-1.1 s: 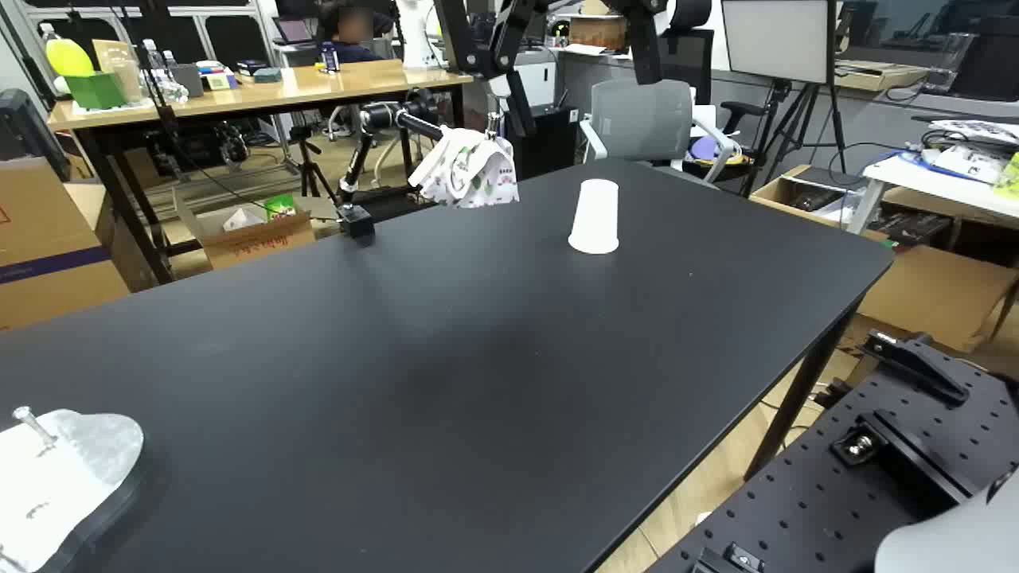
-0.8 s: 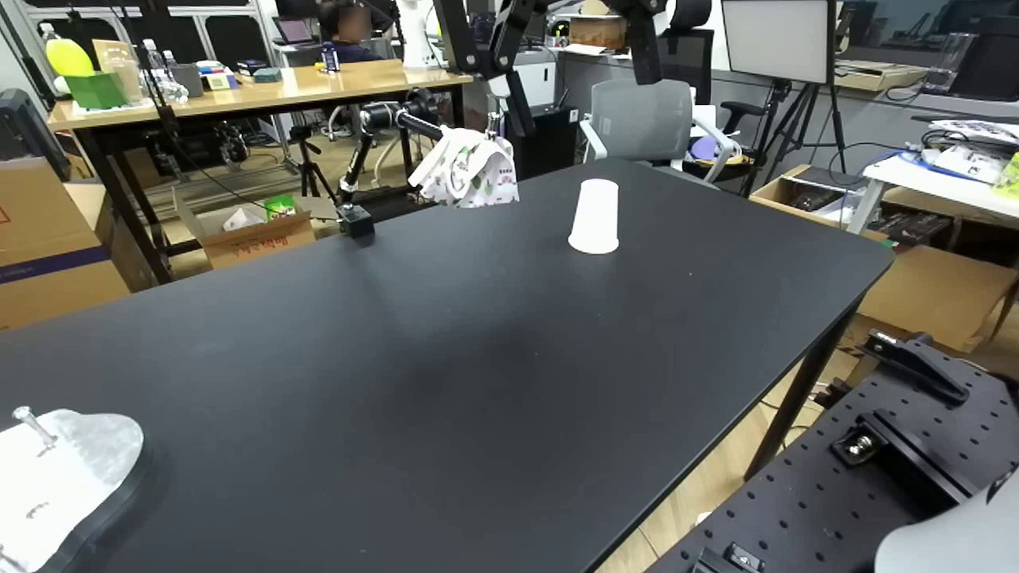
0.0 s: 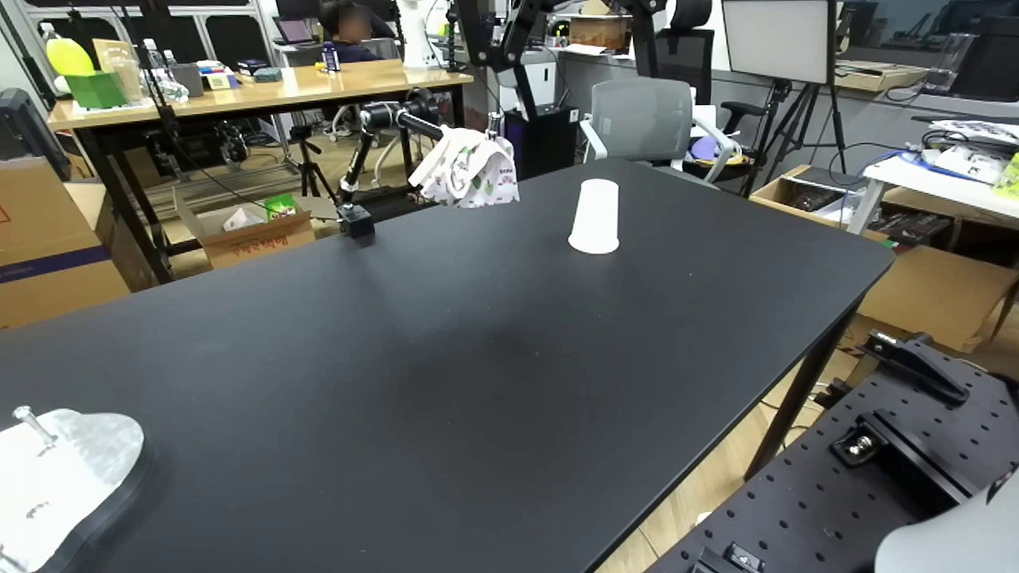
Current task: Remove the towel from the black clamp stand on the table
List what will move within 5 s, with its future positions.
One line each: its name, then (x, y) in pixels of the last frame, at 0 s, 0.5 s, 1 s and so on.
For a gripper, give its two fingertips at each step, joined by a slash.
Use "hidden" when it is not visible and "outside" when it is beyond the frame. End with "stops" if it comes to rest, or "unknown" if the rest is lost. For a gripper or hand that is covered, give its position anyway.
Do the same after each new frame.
white patterned towel: (468, 169) (468, 169) (468, 169) (468, 169) (468, 169) (470, 173) (475, 183) (444, 204) (411, 236) (424, 277) (438, 308)
black robot gripper: (530, 119)/(650, 76) (541, 91)/(637, 69) (490, 97)/(568, 97) (447, 101)/(521, 112) (434, 123)/(500, 136) (440, 144)/(487, 154) (458, 160)/(476, 163) (426, 178)/(440, 179) (389, 215)/(404, 213) (402, 243)/(425, 240) (411, 264)/(448, 258)

